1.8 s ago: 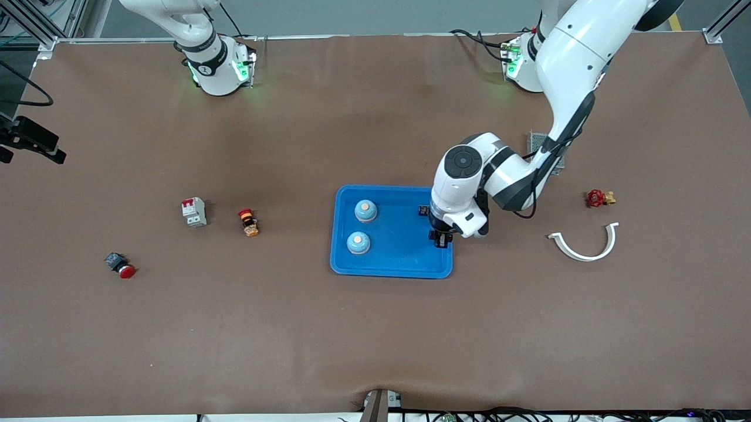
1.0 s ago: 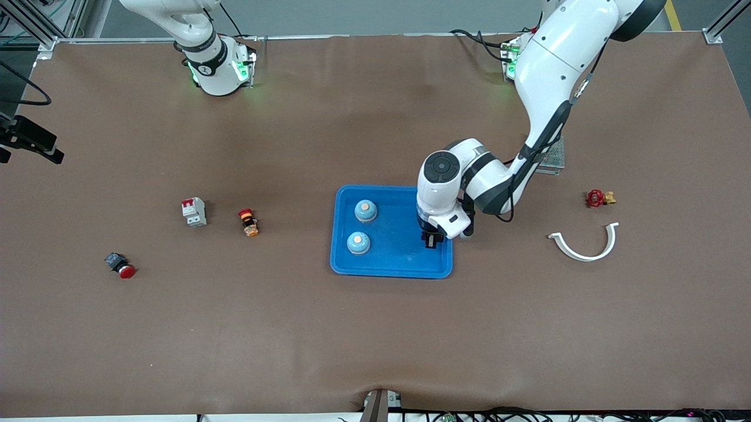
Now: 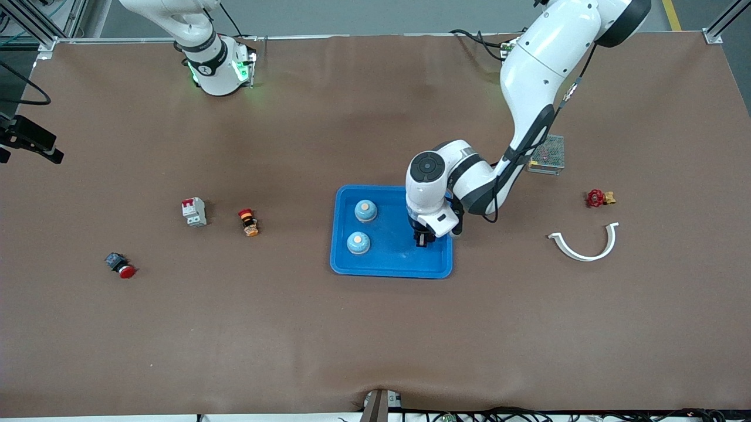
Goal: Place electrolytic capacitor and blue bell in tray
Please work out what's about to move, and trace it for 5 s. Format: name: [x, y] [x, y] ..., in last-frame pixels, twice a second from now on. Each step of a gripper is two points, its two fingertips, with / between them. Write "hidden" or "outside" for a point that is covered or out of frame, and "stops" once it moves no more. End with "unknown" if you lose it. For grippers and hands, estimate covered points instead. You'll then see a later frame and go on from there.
robot's left gripper: [421, 241]/[422, 232] [421, 241]/[421, 232] [424, 252]/[426, 228] [431, 256]/[432, 227] [471, 269]/[472, 235] [528, 297]/[530, 260] [569, 320]/[578, 284] [587, 337]/[601, 303] [590, 336]/[615, 311] [588, 309]/[625, 295] [577, 279]/[617, 270]

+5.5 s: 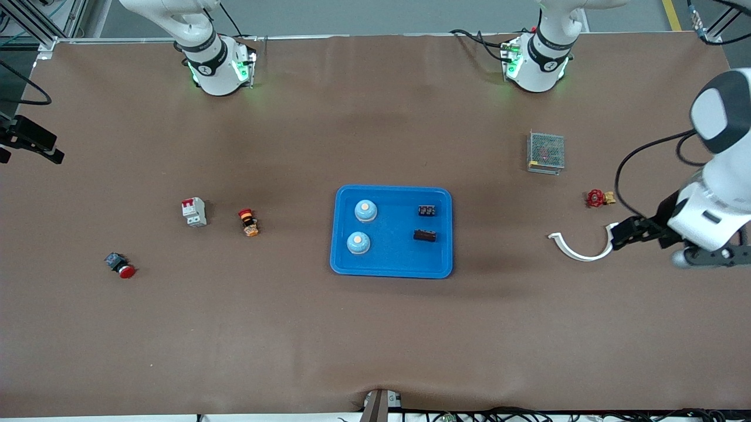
robot's left gripper: [617, 245]/[660, 243] [626, 215]/[670, 215] [617, 206]/[661, 207] [635, 179]/[684, 181] [642, 174]/[691, 176] [642, 175]/[691, 177] [658, 166]/[707, 167] [667, 174]/[717, 175] [670, 175]/[721, 177] [665, 173]/[716, 175] [663, 166]/[715, 170]

